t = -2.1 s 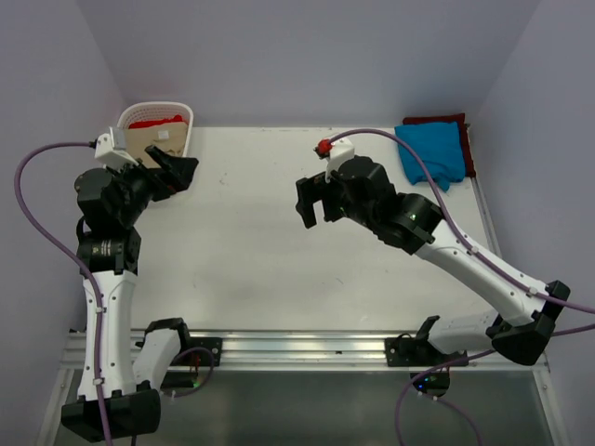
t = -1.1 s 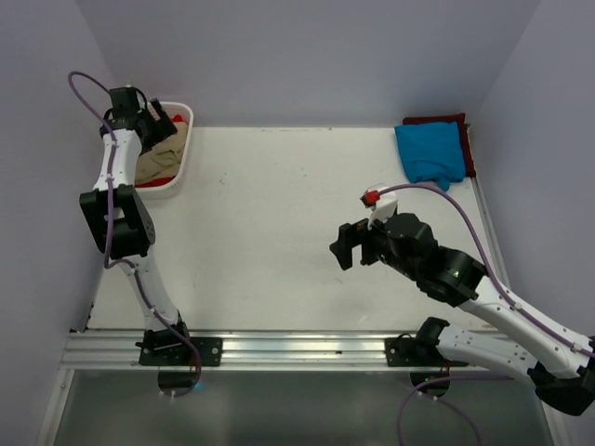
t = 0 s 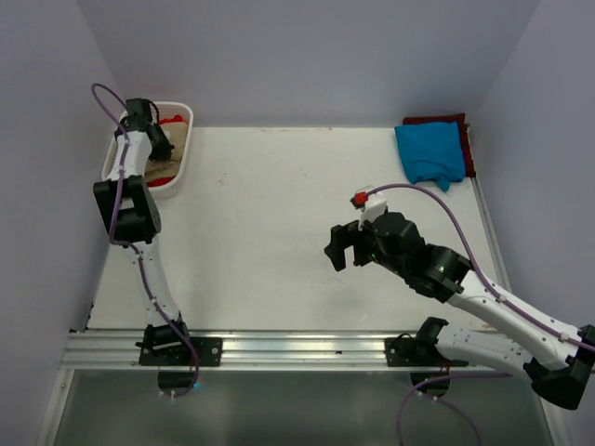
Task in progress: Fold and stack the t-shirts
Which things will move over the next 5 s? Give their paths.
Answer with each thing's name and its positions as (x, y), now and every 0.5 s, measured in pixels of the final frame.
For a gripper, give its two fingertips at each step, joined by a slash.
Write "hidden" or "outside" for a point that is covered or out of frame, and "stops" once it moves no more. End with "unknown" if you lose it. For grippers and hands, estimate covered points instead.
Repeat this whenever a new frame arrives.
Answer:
tan t-shirt: (156, 152) (178, 158) (215, 167) (252, 208) (256, 223) (262, 207) (277, 186) (273, 183) (268, 189) (266, 222) (283, 251)
robot's left gripper: (169, 157)/(170, 157) (172, 109)/(172, 109) (200, 93)/(200, 93) (206, 105)/(206, 105) (220, 116)/(220, 116) (254, 117)/(254, 117) (271, 96)/(271, 96) (285, 90)/(285, 90) (280, 98)/(281, 98) (216, 180)/(216, 180) (207, 247)/(234, 234)
robot's right gripper: (325, 249)/(355, 234) (324, 250)/(354, 236) (335, 239)/(368, 230) (336, 236)/(370, 230) (340, 235)/(373, 231) (317, 241)/(347, 230) (277, 247)/(303, 236) (257, 240)/(282, 228) (262, 237)/(262, 237) (346, 209)/(346, 209) (341, 202)/(341, 202)

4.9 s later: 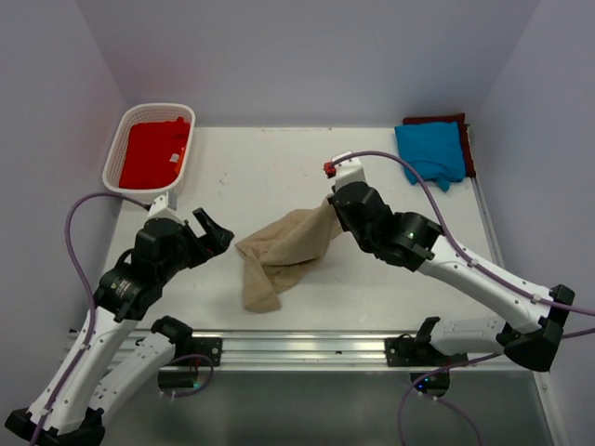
tan t-shirt: (284, 251) (281, 253) (279, 255) (284, 250) (285, 250) (284, 250) (284, 246) (264, 231) (259, 233) stops
robot's left gripper: (204, 246)/(232, 233) (246, 220)/(269, 214) (272, 195)/(284, 197) (271, 211)/(281, 218) (273, 213)/(286, 220) (278, 210)/(286, 216) (280, 210)/(280, 210) (234, 176)/(234, 176) (226, 186)/(226, 186) (223, 187)/(223, 187) (222, 187)/(222, 187)
robot's right gripper: (347, 200)/(347, 200) (298, 214)/(298, 214) (288, 220)/(288, 220) (303, 198)/(303, 198) (292, 209)/(292, 209) (286, 216)/(286, 216) (297, 210)/(303, 206) (343, 202)/(377, 198) (308, 201)/(323, 200) (315, 204)/(330, 203) (321, 214)/(321, 214)

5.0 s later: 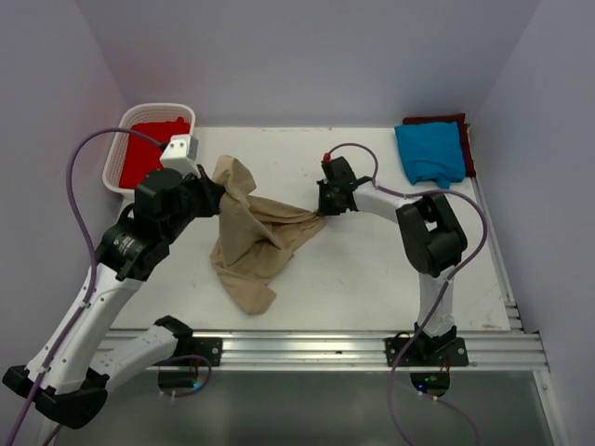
tan t-shirt: (256, 234) (271, 201) (253, 204) (283, 247) (288, 234) (275, 279) (281, 289) (304, 272) (305, 231) (306, 217) (306, 216)
robot's left gripper: (222, 187)/(222, 187) (188, 169)/(188, 169) (132, 155)/(135, 156) (113, 151)/(114, 152) (207, 141)/(208, 141) outside (226, 191)/(227, 191) (232, 196)/(233, 196) (233, 162)/(233, 162) (211, 147)/(238, 142) (233, 184)/(262, 181)
robot's right gripper: (320, 213)/(320, 213) (381, 134)/(381, 134) (429, 157)/(429, 157) (466, 151)/(466, 151) (404, 155)/(404, 155) (519, 213)/(519, 213) (383, 180)/(383, 180) (372, 187)/(373, 187) (395, 158)/(395, 158) (390, 148)/(420, 154) (382, 164)/(415, 170)

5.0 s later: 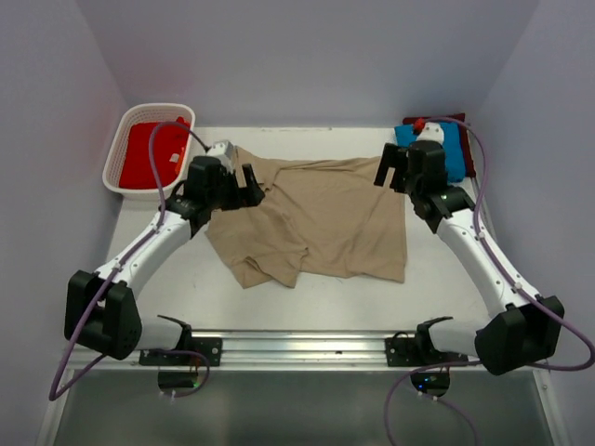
tan t-shirt: (306, 216) (306, 216) (306, 216) (306, 216) (306, 216) (306, 216) (306, 216) (306, 217) (304, 220) (304, 238) (304, 240)
robot's left gripper: (234, 197)/(263, 194) (230, 246)/(256, 238) (240, 261)/(263, 252) (248, 266)/(266, 260) (251, 262)/(259, 259) (245, 258)/(263, 253) (252, 261)/(258, 259) (258, 261)/(258, 261) (265, 296)/(265, 296) (240, 325)/(274, 324) (252, 289)/(252, 289)
robot's right gripper: (380, 171)/(413, 176) (370, 219)/(398, 222) (372, 224)/(391, 227) (381, 228)/(381, 228) (381, 230)/(381, 230) (380, 231)/(380, 231) (380, 231)/(380, 231) (380, 231)/(380, 231) (383, 236)/(383, 236) (387, 241)/(399, 242) (398, 246)/(398, 246)

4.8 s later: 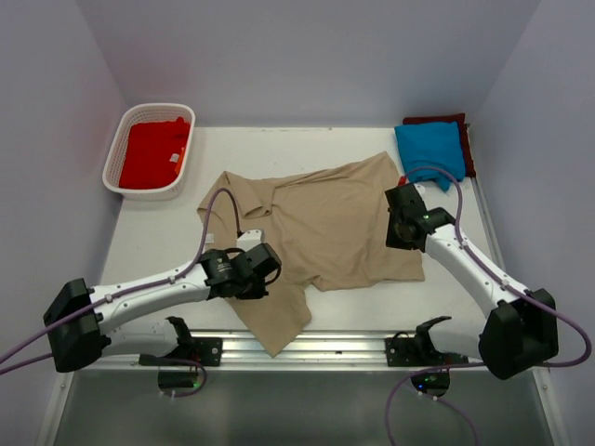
robot's left gripper: (259, 291)/(260, 291) (248, 292)/(248, 292) (235, 284)/(235, 284) (225, 272)/(225, 272) (220, 264)/(220, 264) (215, 235)/(215, 235) (217, 235)/(220, 234) (227, 205)/(239, 200) (250, 173)/(258, 171) (252, 185)/(257, 184) (257, 197)/(260, 197)
robot's right gripper: (396, 243)/(396, 243) (401, 252)/(401, 252) (405, 255)/(405, 255) (407, 261)/(407, 261) (408, 264)/(408, 264) (407, 270)/(407, 270) (420, 279)/(420, 279) (390, 221)/(404, 225) (381, 228)/(391, 230) stops

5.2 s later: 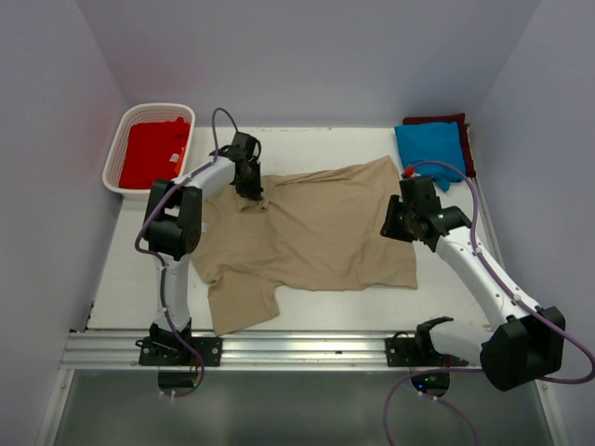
tan t-shirt: (296, 234) (296, 234) (296, 233) (296, 232) (295, 231) (294, 229) (290, 225) (287, 222) stops
robot's left gripper: (257, 198)/(261, 198) (256, 197)/(256, 197) (255, 170)/(255, 170) (230, 151)/(230, 151) (227, 136)/(227, 136) (233, 125)/(233, 125) (218, 104)/(218, 103) (215, 115)/(221, 99) (237, 146)/(256, 139) (241, 222)/(260, 216) (243, 238)/(261, 232)
robot's right gripper: (382, 231)/(390, 233) (383, 231)/(390, 233) (383, 232)/(390, 233) (384, 232)/(390, 234) (384, 234)/(390, 235) (380, 231)/(386, 232) (377, 228)/(382, 229) (365, 216)/(391, 222) (386, 196)/(390, 197) (365, 167)/(365, 167) (383, 173)/(383, 173)

